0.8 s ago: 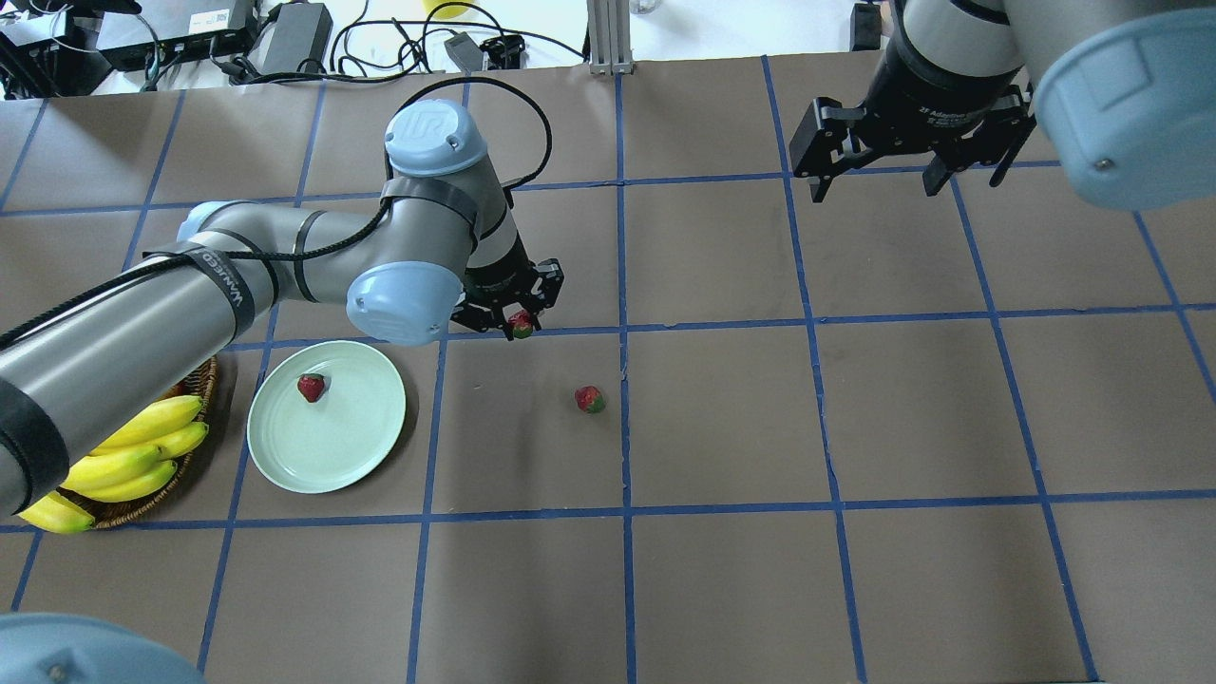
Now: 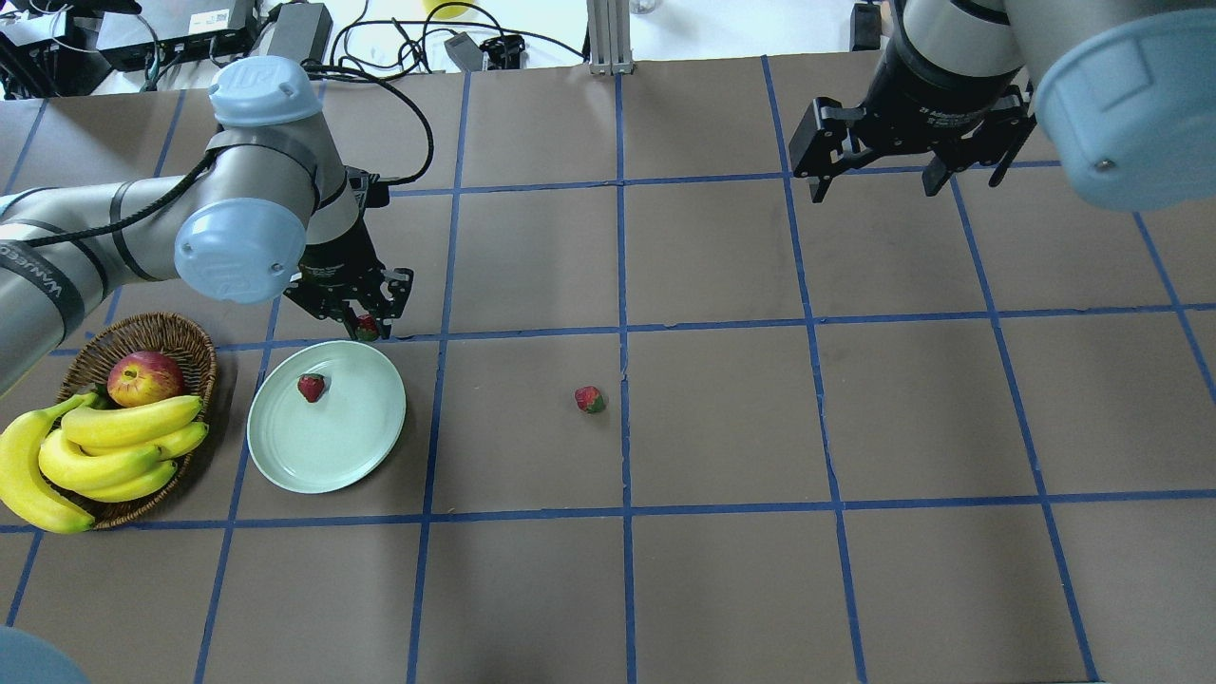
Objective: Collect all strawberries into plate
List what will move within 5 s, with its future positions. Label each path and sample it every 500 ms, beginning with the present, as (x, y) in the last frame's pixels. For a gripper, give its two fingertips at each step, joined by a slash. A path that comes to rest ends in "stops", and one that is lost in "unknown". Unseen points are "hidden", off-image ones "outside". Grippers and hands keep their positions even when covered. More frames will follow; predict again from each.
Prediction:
red strawberry: (367, 327) (329, 363) (311, 412) (277, 412) stops
red strawberry: (589, 399) (589, 399) (589, 399) (589, 399) (589, 399) (589, 399) (589, 399) (589, 399) (587, 400) (584, 403) (565, 381)
robot's left gripper: (360, 346)/(385, 344) (320, 385)/(346, 383) (319, 379)/(377, 372) (421, 379)/(490, 355) (494, 395)/(554, 355) (534, 404)/(585, 355) (545, 415)/(594, 367) (551, 424)/(596, 379) (563, 427)/(600, 388) (575, 422)/(600, 395) (567, 398)/(585, 383)

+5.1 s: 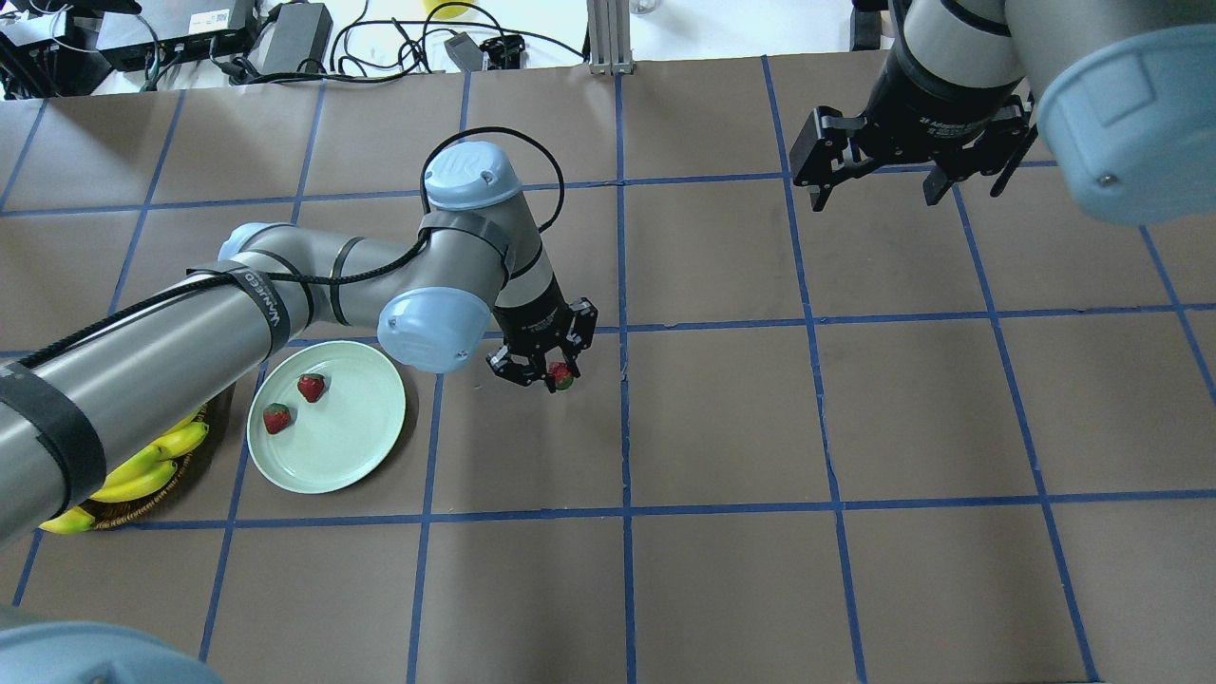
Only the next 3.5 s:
red strawberry: (560, 376) (463, 345) (356, 362) (325, 420) (326, 465) stops
robot's left gripper: (554, 388)/(573, 374) (446, 353)/(470, 347) (343, 381)/(368, 380) (295, 403)/(343, 401) (280, 329)/(355, 322) (231, 230)/(317, 218) (212, 210)/(304, 198) (245, 211)/(338, 205)

